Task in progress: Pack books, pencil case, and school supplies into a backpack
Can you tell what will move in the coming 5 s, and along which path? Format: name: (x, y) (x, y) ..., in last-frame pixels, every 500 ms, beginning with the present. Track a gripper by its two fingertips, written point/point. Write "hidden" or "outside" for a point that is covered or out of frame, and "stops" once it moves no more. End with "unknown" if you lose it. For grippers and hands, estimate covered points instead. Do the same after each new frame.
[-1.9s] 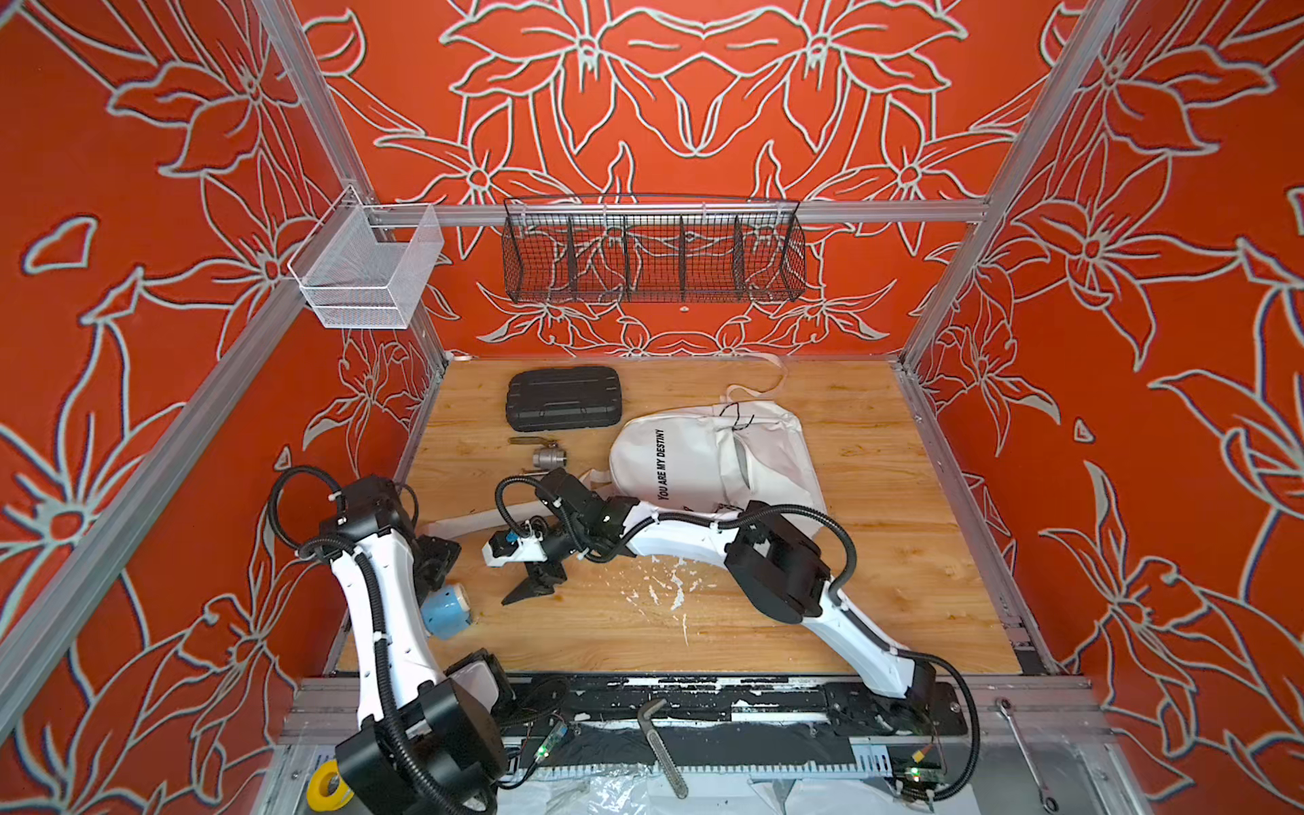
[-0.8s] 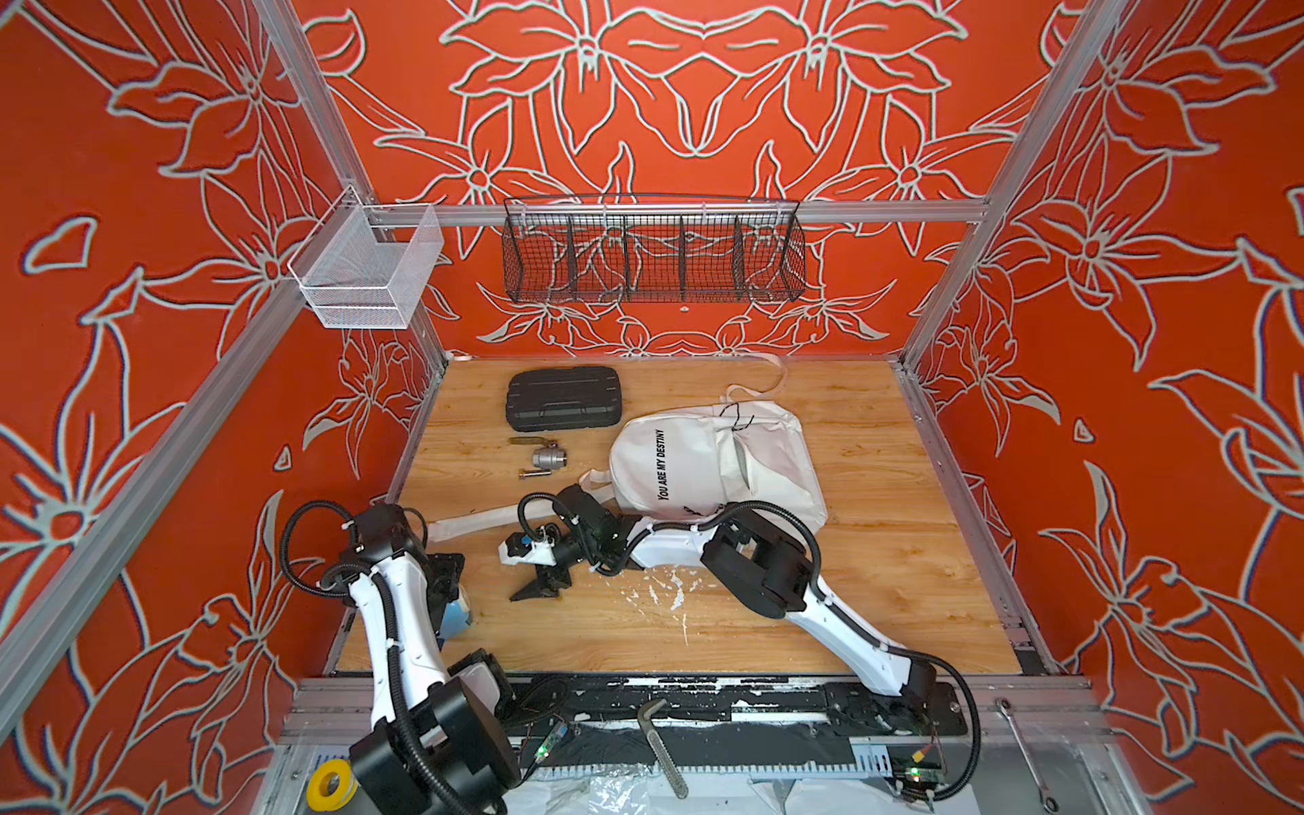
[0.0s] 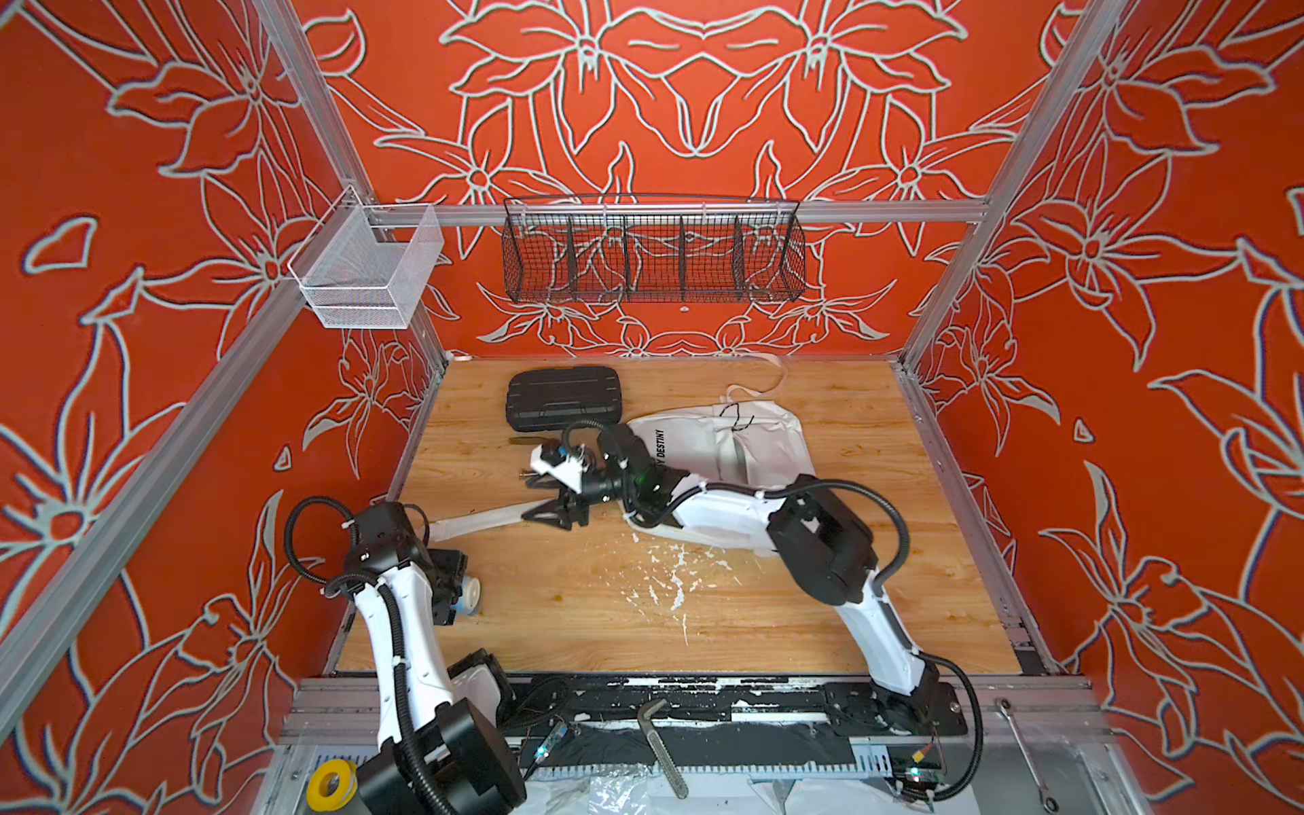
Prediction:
light blue pencil sharpener: (458, 595) (515, 501) (618, 453) (690, 438) (725, 467) (730, 465) (735, 469) (737, 477) (738, 479) (740, 475) (731, 463)
left gripper: (450, 615)/(467, 575) (501, 522)/(520, 483) (602, 467)/(619, 439) (673, 447)/(691, 424) (707, 473)/(729, 452) (717, 476)/(740, 452) (726, 483)/(746, 459) (729, 493)/(751, 470) (720, 487)/(739, 468) stops
right gripper: (522, 518)/(568, 528) (674, 428)/(683, 436) (716, 450)/(725, 455) (736, 461)/(747, 463) (744, 456)/(754, 458) (740, 443)/(749, 448) (730, 435)/(738, 441) (727, 445)/(736, 452) (744, 468)/(754, 472) stops

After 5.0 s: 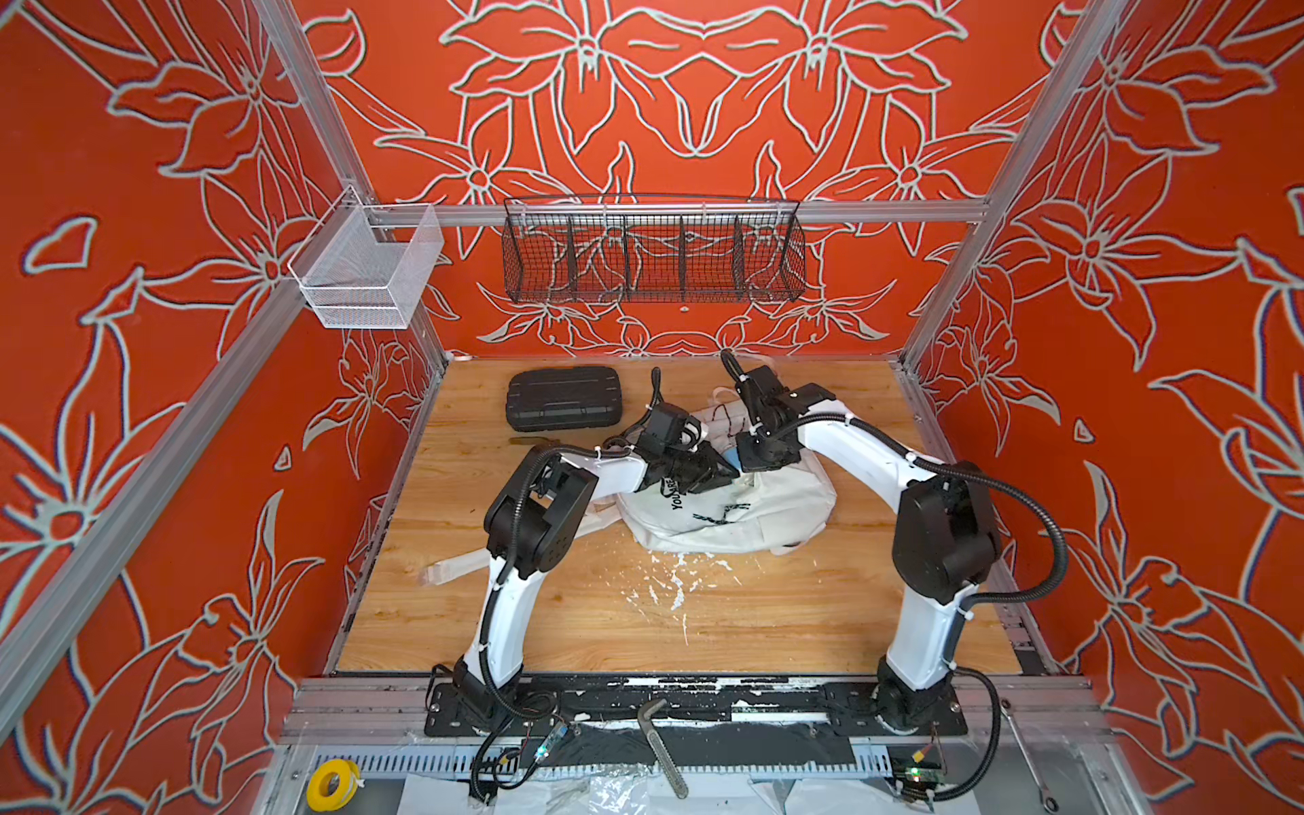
white backpack: (725, 481) (710, 473) (698, 475) (688, 477) (685, 477) (685, 477) (671, 456) (677, 449) (677, 444) stops
light blue pencil sharpener: (731, 463) (722, 449) (711, 457) (702, 465) (697, 469) (697, 469) (694, 455) (705, 453) stops
left gripper: (723, 485)/(740, 471) (723, 485)/(738, 473) (696, 482)/(710, 467) (662, 480)/(682, 463) (612, 490)/(645, 473) (590, 502)/(605, 489) (600, 454)/(609, 445) (631, 425)/(637, 417) (659, 407)/(664, 398) (664, 393)/(668, 387) (670, 393)/(674, 387)
right gripper: (740, 467)/(750, 471) (734, 459)/(742, 465) (727, 460)/(735, 466) (721, 462)/(729, 468) (718, 468)/(726, 473) (715, 471)/(723, 475) (717, 463)/(725, 468) (715, 447)/(723, 454) (700, 442)/(710, 451) (697, 475)/(711, 483) (701, 448)/(725, 471)

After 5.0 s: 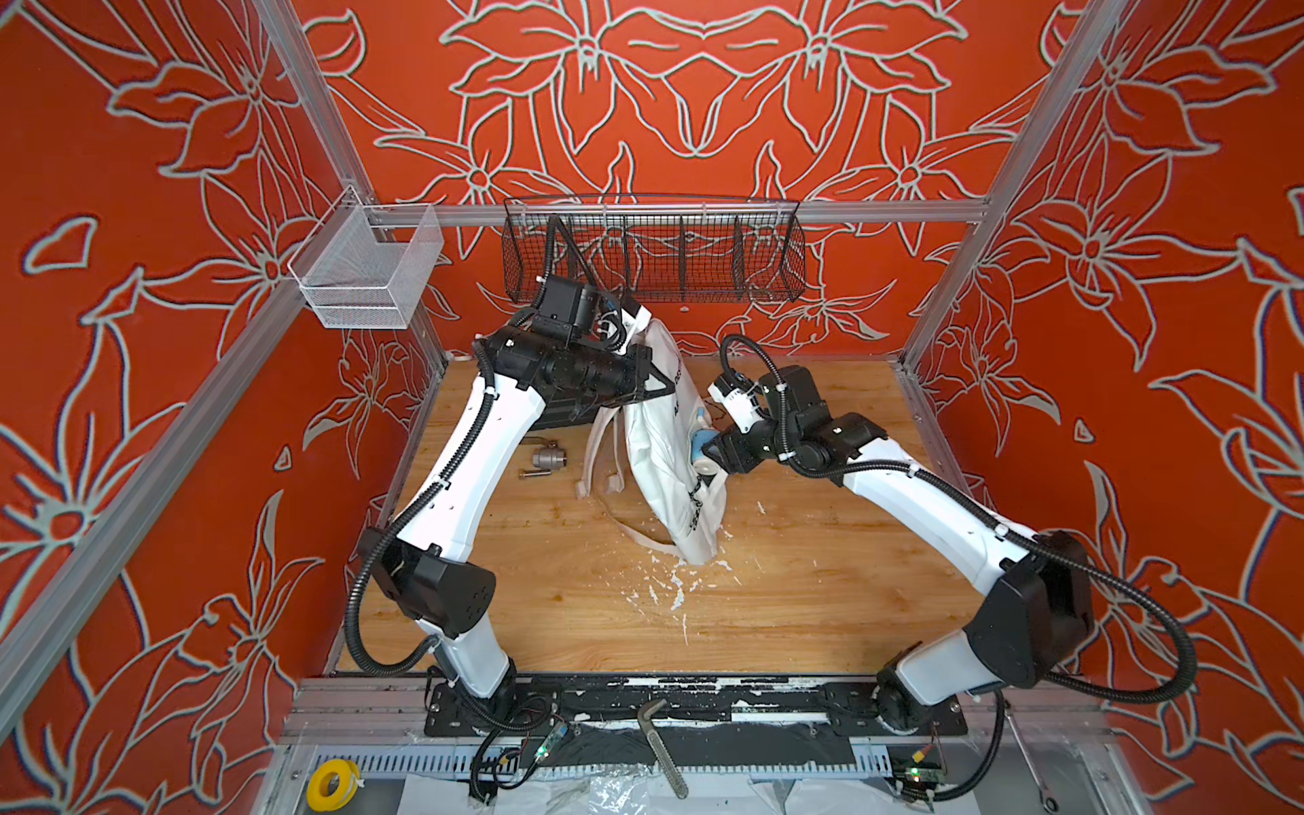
light blue pencil sharpener: (707, 446) (713, 456) (711, 465) (714, 476) (717, 484) (713, 486) (705, 496) (703, 493) (704, 483) (710, 471) (701, 472)
right gripper: (701, 448)/(725, 471) (701, 467)/(740, 481) (705, 491)/(752, 503) (713, 499)/(760, 510) (720, 505)/(766, 514) (718, 507)/(764, 510) (711, 511)/(760, 510) (708, 509)/(752, 506) (707, 500)/(743, 503) (707, 482)/(738, 493) (704, 471)/(731, 481)

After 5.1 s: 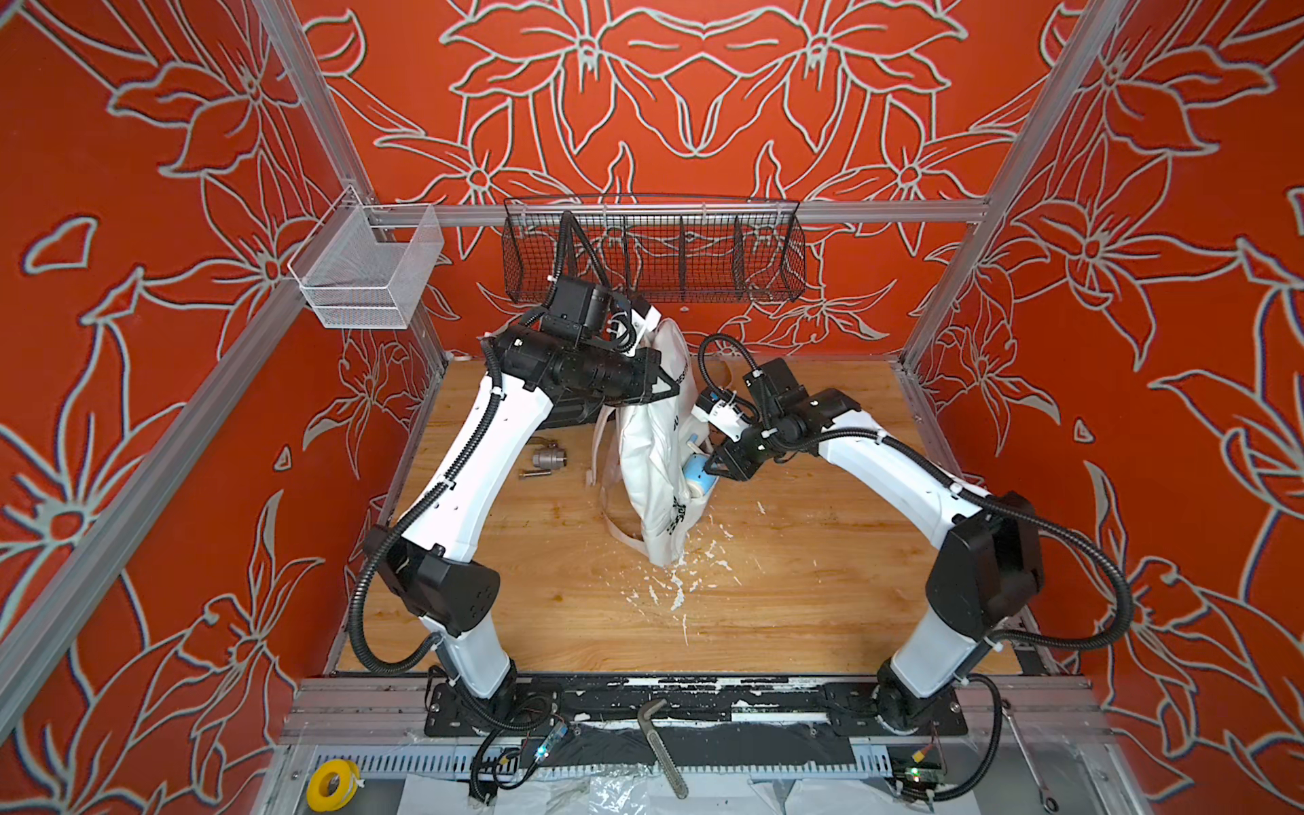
white backpack: (662, 442) (665, 442) (664, 445) (658, 454) (655, 460) (658, 464) stops
light blue pencil sharpener: (699, 473) (703, 471) (704, 474) (701, 481) (700, 488) (705, 495) (709, 498) stops
left gripper: (677, 393)/(681, 387) (674, 393)/(678, 387) (667, 395)/(671, 389) (652, 399)/(657, 393) (646, 404)/(650, 398) (651, 410)/(655, 404) stops
right gripper: (703, 469)/(729, 479) (704, 453)/(722, 465) (706, 446)/(718, 458) (709, 450)/(721, 464) (711, 456)/(723, 468) (710, 464)/(723, 472) (708, 468)/(730, 480) (701, 471)/(732, 491) (687, 484)/(713, 499) (680, 469)/(702, 479) (675, 463)/(698, 471)

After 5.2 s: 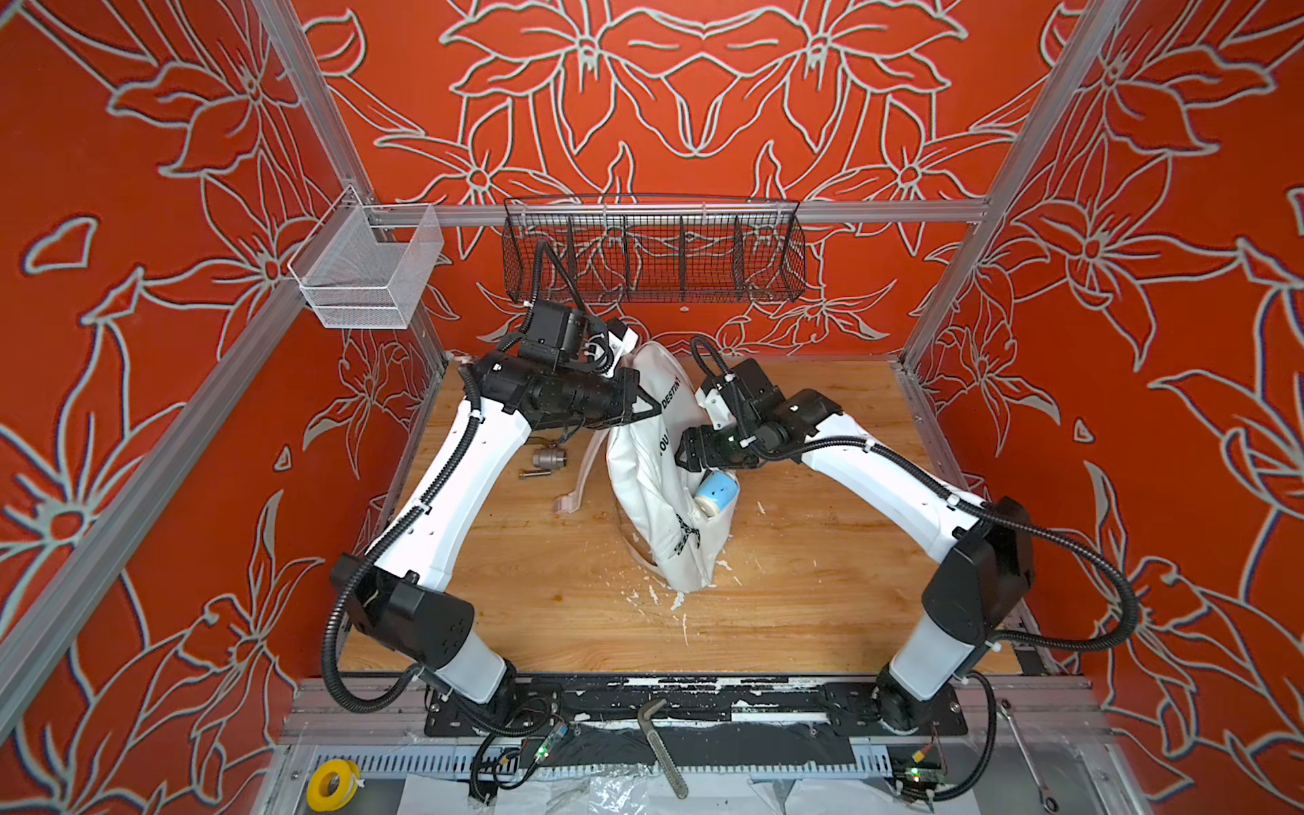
white backpack: (666, 467) (664, 471) (664, 471) (661, 473) (657, 474) (651, 479) (646, 487) (649, 497) (652, 507) stops
light blue pencil sharpener: (715, 493) (715, 499) (709, 495) (699, 491) (691, 494) (684, 494) stops
left gripper: (658, 414)/(662, 407) (658, 424)/(662, 418) (656, 426)/(660, 420) (655, 430)/(659, 424) (648, 432)/(652, 425) (635, 440)/(639, 433) (623, 455)/(627, 446) (628, 467)/(635, 458) (633, 479)/(642, 470) (642, 489)/(652, 479) (659, 489)/(670, 480)

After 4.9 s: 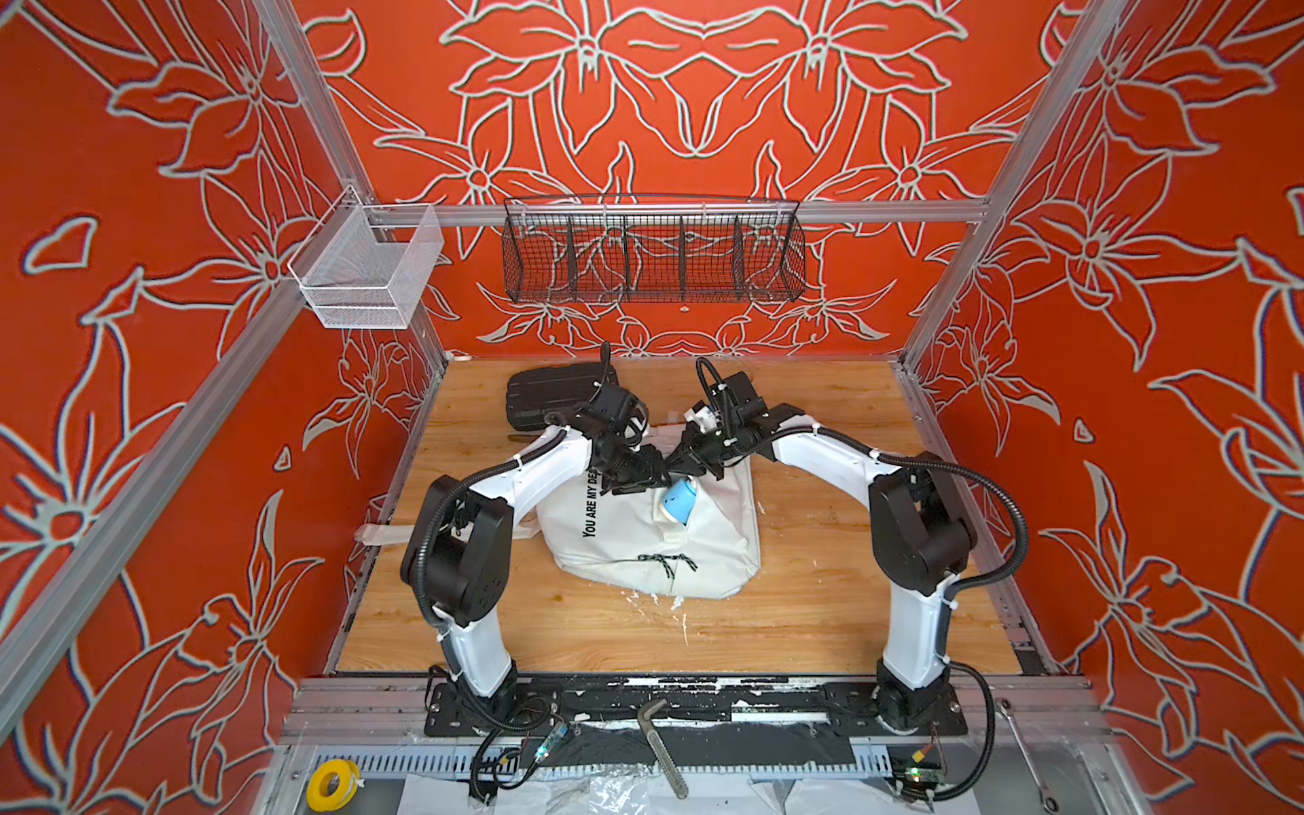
white backpack: (652, 515) (652, 515) (654, 518) (656, 518) (656, 522) (664, 525) (671, 524) (673, 524) (674, 524) (679, 526) (685, 528)
light blue pencil sharpener: (678, 499) (678, 497) (683, 501) (687, 493) (690, 489) (703, 498) (711, 496) (714, 503) (715, 507) stops
left gripper: (660, 487)/(670, 479) (656, 495)/(666, 483) (658, 497)/(668, 487) (664, 493)/(672, 485) (666, 493)/(674, 485) (674, 491)/(683, 485) (676, 489)/(684, 483) (682, 492)/(689, 485) (687, 493)/(693, 487) (692, 493)/(699, 487) (697, 493)/(705, 487)
right gripper: (664, 467)/(674, 473) (660, 467)/(672, 473) (678, 436)/(701, 448) (672, 511)/(693, 522) (680, 505)/(697, 514) (685, 482)/(697, 492) (686, 486)/(700, 498) (692, 489)/(705, 501) (697, 491)/(709, 503) (704, 493)/(719, 509) (711, 503)/(736, 524)

